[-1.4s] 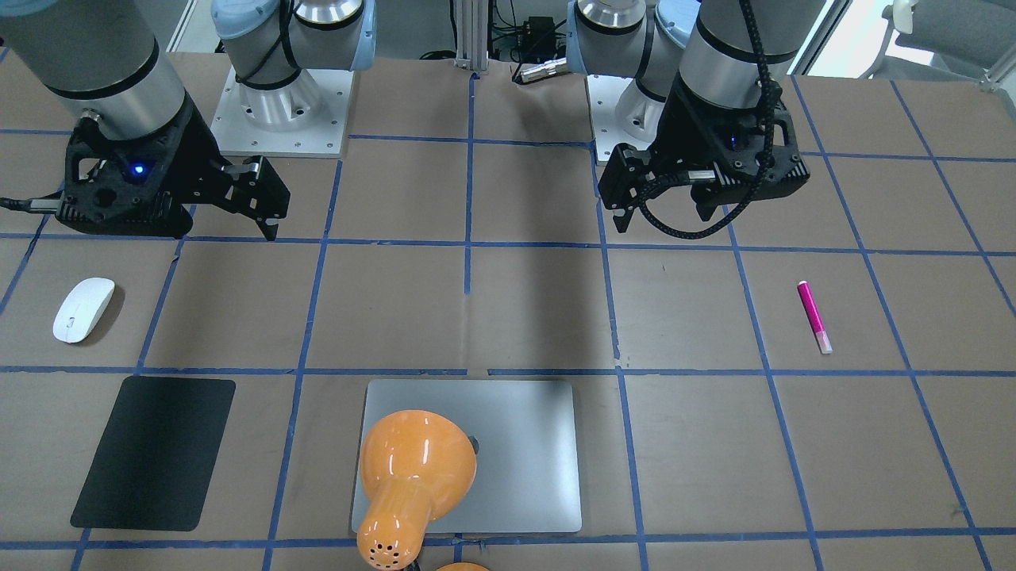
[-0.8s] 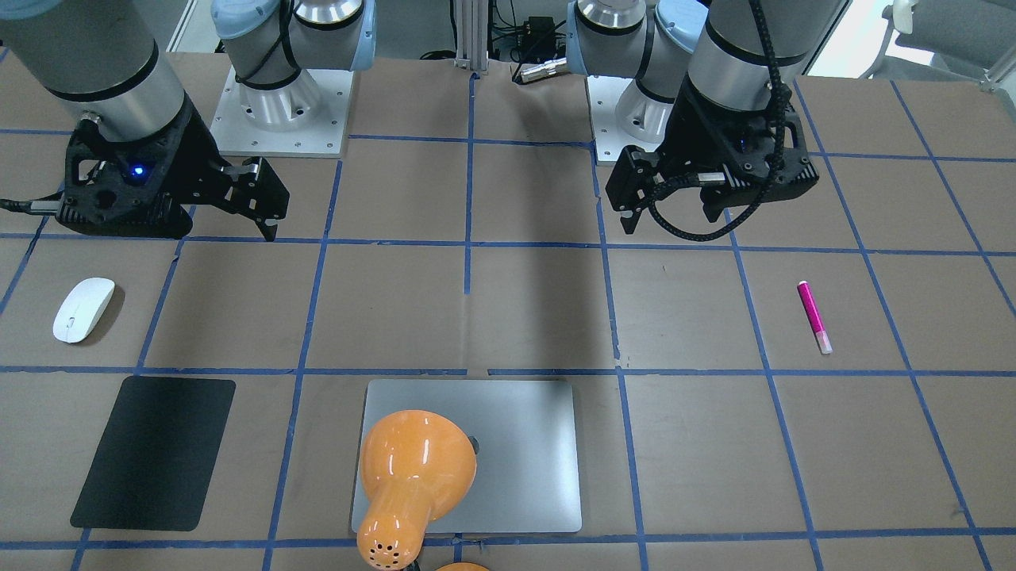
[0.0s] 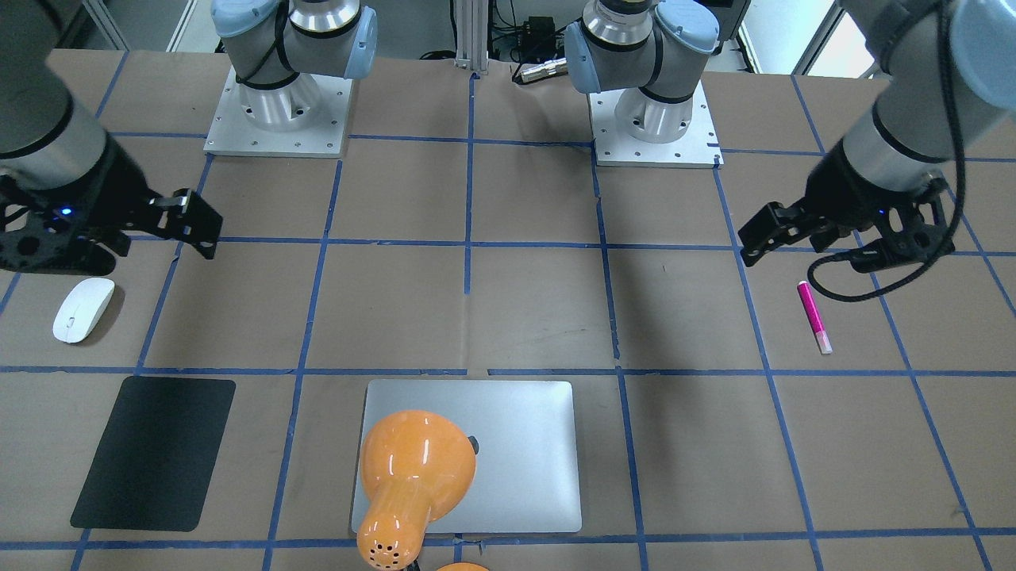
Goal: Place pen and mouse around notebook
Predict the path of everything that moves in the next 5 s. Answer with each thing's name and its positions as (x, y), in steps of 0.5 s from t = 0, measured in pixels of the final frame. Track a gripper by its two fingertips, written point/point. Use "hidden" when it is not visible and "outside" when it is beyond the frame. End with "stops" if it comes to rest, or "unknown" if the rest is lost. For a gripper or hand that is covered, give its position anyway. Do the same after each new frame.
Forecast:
white computer mouse: (83, 309) (83, 309) (83, 309) (83, 309) (75, 317) (57, 334) (39, 351) (94, 393) (149, 435) stops
pink pen: (814, 317) (814, 317) (814, 317) (814, 317) (794, 323) (748, 336) (702, 348) (592, 343) (484, 338) (473, 338) (462, 338)
robot's left gripper: (818, 251)/(756, 263) (862, 301)/(806, 307) (854, 333)/(802, 333) (835, 336)/(796, 334) (818, 336)/(809, 335) (810, 341)/(801, 341) (726, 362)/(718, 368) (609, 371)/(602, 379) (508, 342)/(504, 351) (485, 338)/(482, 347) (491, 329)/(480, 354)
robot's right gripper: (196, 257)/(118, 255) (94, 302)/(25, 305) (112, 294)/(52, 294) (113, 302)/(55, 299) (117, 308)/(63, 303) (98, 313)/(60, 310) (71, 342)/(28, 340) (149, 414)/(105, 414) (175, 429)/(134, 429) (181, 429)/(139, 430) (181, 434)/(123, 433)

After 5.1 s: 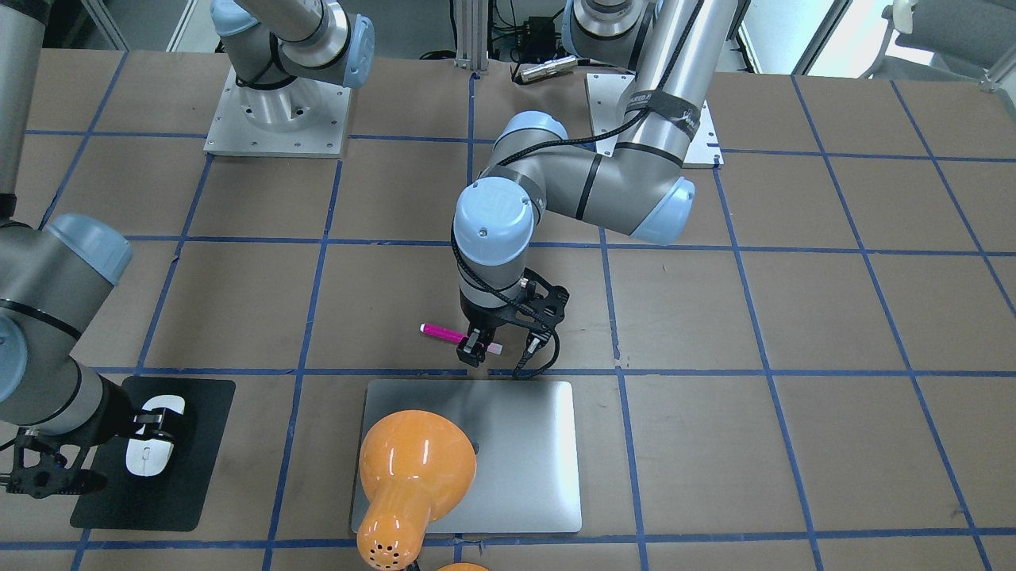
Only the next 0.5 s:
robot's left gripper: (498, 324)/(481, 354) (608, 282)/(556, 318)
robot's right gripper: (181, 435)/(119, 434) (208, 383)/(132, 382)

